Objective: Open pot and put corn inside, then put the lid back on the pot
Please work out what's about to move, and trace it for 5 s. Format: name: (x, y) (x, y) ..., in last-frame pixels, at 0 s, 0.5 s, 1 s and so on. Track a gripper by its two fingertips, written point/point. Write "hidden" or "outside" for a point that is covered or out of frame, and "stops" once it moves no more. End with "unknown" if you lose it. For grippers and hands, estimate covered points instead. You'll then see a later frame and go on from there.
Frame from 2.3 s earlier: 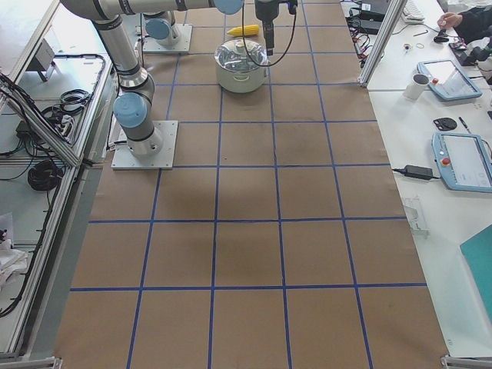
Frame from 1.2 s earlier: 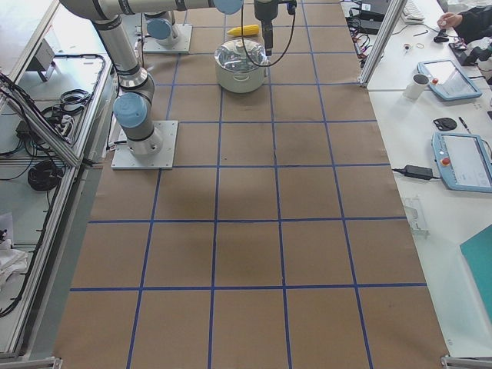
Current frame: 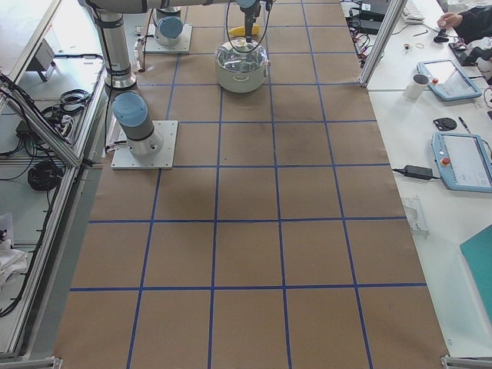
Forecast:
glass pot lid: (241, 55) (241, 55) (241, 55) (241, 54) (241, 53) (241, 52) (243, 51) (247, 51) (252, 51) (253, 54) (255, 58)
yellow corn cob: (244, 31) (244, 31) (244, 31) (243, 30) (241, 26) (238, 21) (237, 19) (236, 20) (236, 21) (235, 27) (233, 33)
robot's left gripper: (249, 15)/(252, 23) (247, 22)/(251, 31) (247, 24)/(251, 32) (245, 26)/(248, 33) (241, 30)/(243, 33) (235, 24)/(236, 26) (241, 14)/(242, 17) (243, 13)/(244, 16) (242, 19)/(243, 22) (243, 24)/(243, 27) (240, 31)/(241, 33)
robot's right gripper: (249, 32)/(248, 44) (244, 42)/(243, 53) (244, 45)/(242, 55) (243, 46)/(241, 54) (242, 47)/(241, 53) (243, 46)/(241, 52) (241, 41)/(240, 48) (243, 39)/(242, 45) (252, 42)/(252, 49) (256, 49)/(257, 57) (254, 50)/(255, 58)

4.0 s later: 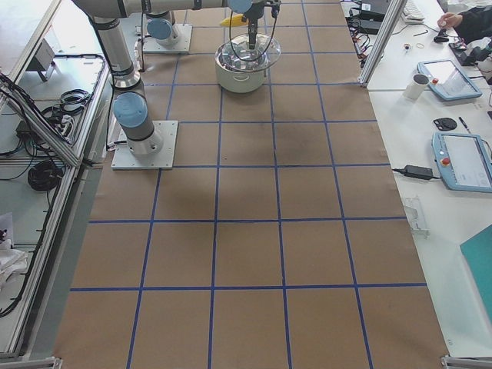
glass pot lid: (252, 51) (254, 54) (255, 58) (256, 61) (256, 61) (256, 61) (256, 61) (256, 61) (256, 61) (255, 59) (254, 56)
yellow corn cob: (236, 21) (235, 27) (233, 34) (233, 40) (236, 46) (241, 57) (243, 62) stops
robot's left gripper: (242, 19)/(242, 22) (243, 24)/(243, 27) (240, 31)/(240, 34) (243, 39)/(243, 42) (245, 46)/(245, 49) (252, 45)/(252, 50) (254, 42)/(254, 51) (254, 35)/(252, 44) outside/(256, 9) outside outside

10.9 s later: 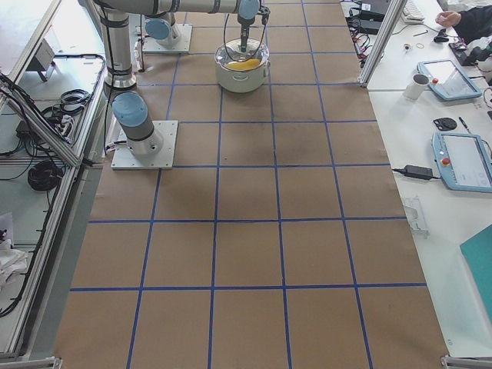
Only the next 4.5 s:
robot's right gripper: (244, 46)/(244, 52) (244, 46)/(243, 52) (244, 46)/(243, 52) (244, 46)/(243, 52) (243, 45)/(242, 51) (242, 46)/(241, 52) (240, 46)/(239, 52) (242, 42)/(240, 52) (246, 35)/(244, 48) (258, 33)/(256, 47)

